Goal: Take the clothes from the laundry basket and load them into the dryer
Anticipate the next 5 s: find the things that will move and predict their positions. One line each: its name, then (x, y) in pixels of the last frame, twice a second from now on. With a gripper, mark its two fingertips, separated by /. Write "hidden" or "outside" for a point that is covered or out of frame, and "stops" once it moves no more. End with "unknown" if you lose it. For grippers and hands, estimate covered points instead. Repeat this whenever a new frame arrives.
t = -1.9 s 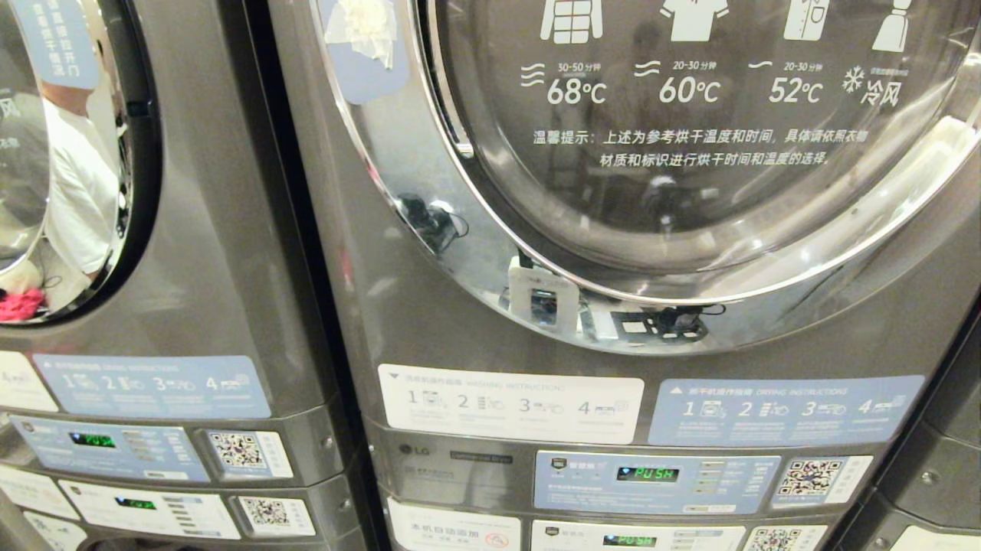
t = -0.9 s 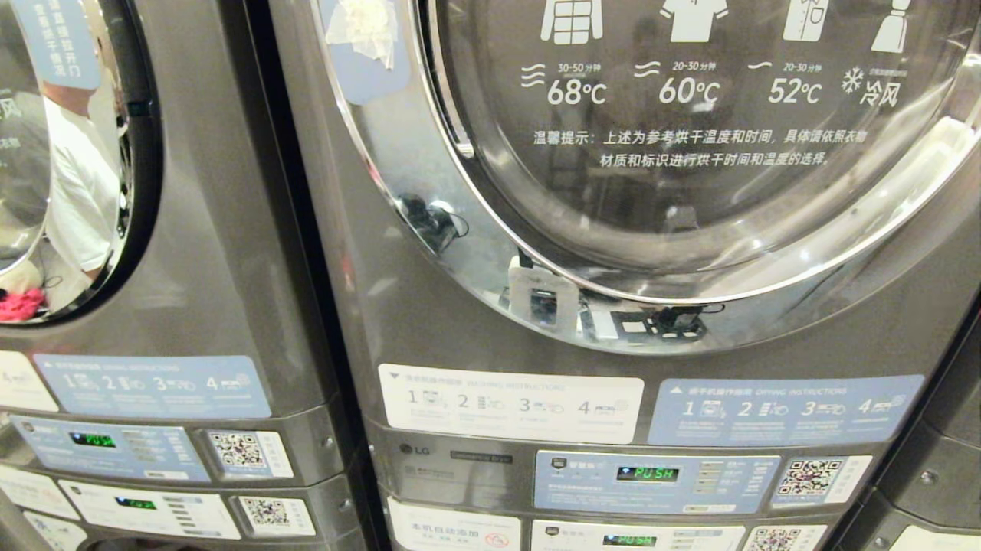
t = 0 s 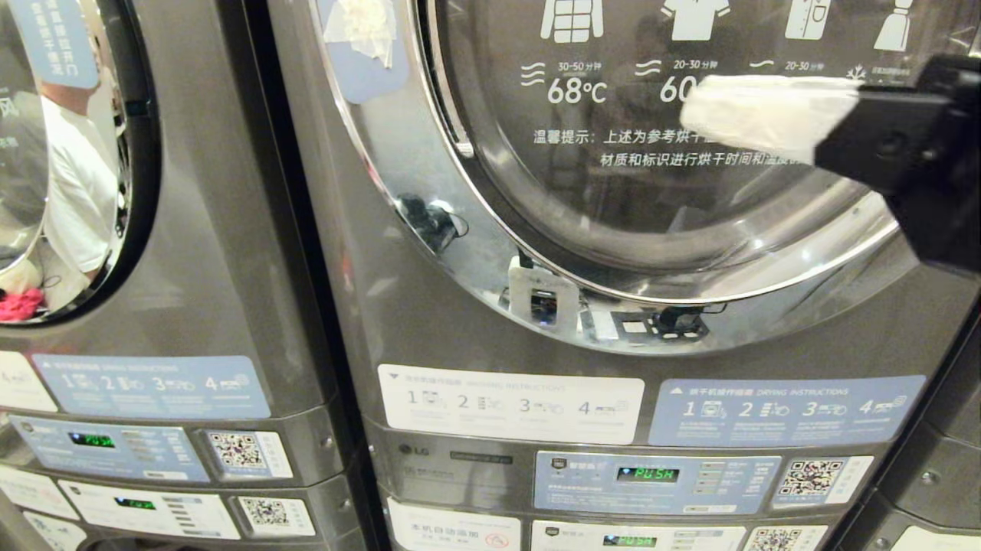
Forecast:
round glass dryer door: (674, 107) (674, 107) (674, 107) (674, 107) (674, 108) (667, 113) (651, 129) (632, 152) (633, 149) (646, 136) (650, 132)
right gripper: (697, 90)/(682, 113) (534, 91)/(519, 104) (395, 100)/(381, 104) (354, 125)/(340, 128) (334, 141)/(320, 145) (310, 170)/(294, 175) (349, 199)/(328, 259) (476, 182)/(450, 415) (559, 260)/(572, 536) (690, 246)/(792, 490) (886, 282)/(949, 510)

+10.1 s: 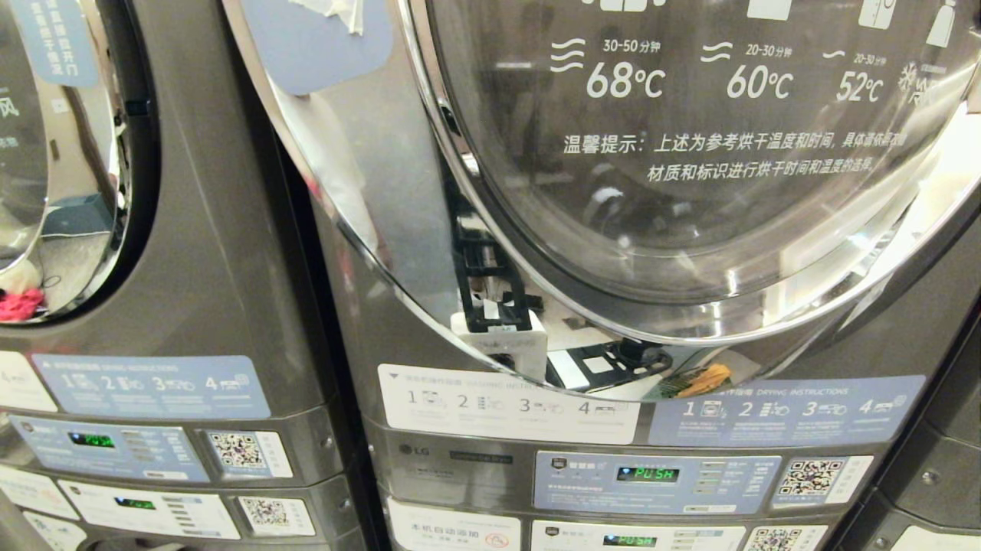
round glass dryer door: (650, 132) (556, 132) (472, 131) (393, 130) (314, 129) (342, 115) (369, 102) (391, 92) stops

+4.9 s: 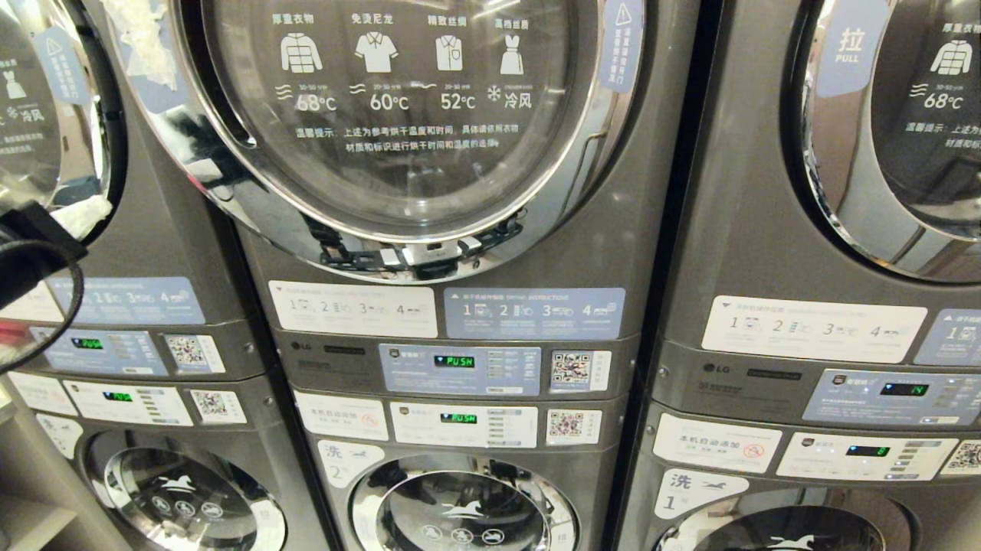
round glass dryer door: (389, 90) (389, 90) (389, 90) (385, 91) (369, 95) (355, 101) (346, 115) (340, 132) (343, 153) (396, 175) (546, 196)
left gripper: (103, 201)/(109, 208) (154, 188)/(160, 196) (188, 177)/(194, 185) (215, 183)/(221, 190) (194, 193)/(200, 201) (176, 207)/(183, 217) (169, 240)/(177, 251) (185, 275)/(193, 288) (244, 315)/(251, 328) (320, 338)/(328, 352) (390, 329)/(397, 343)

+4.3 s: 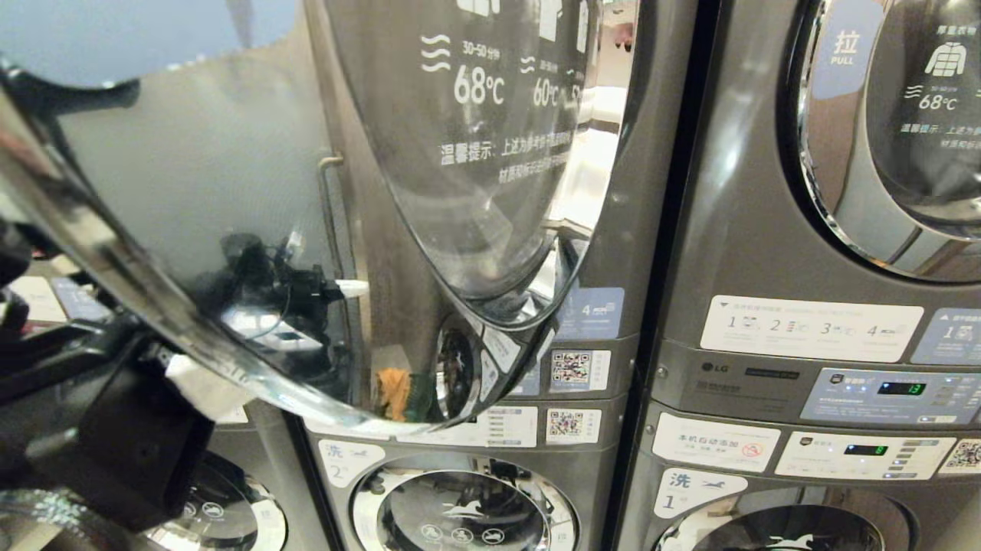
round glass dryer door: (346, 168) (496, 189) (645, 210) (785, 230) (784, 230) (786, 230) (786, 230) (788, 230) (760, 201) (727, 177) (708, 165)
left gripper: (297, 341)/(305, 355) (367, 332)/(374, 346) (436, 322)/(443, 337) (495, 312)/(501, 327) (383, 292)/(392, 308) (197, 365)/(205, 380) (147, 522)/(155, 534) outside outside outside outside

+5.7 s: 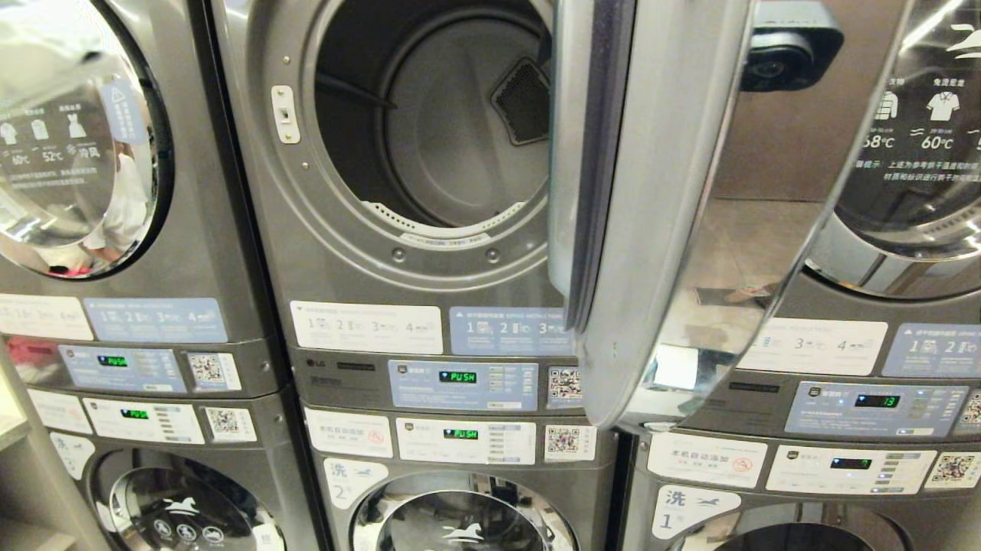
round glass dryer door: (710, 165) (714, 165) (714, 165) (798, 165) (817, 157) (821, 146) (823, 142) (825, 141) (827, 137) (833, 133) (836, 130)
left gripper: outside (430, 0)/(440, 16) (578, 3)/(587, 24) (763, 0)/(778, 3) (899, 0)/(914, 0) (462, 144)/(468, 154) (241, 328)/(247, 340) (94, 455)/(102, 468) (80, 482)/(87, 494) outside outside

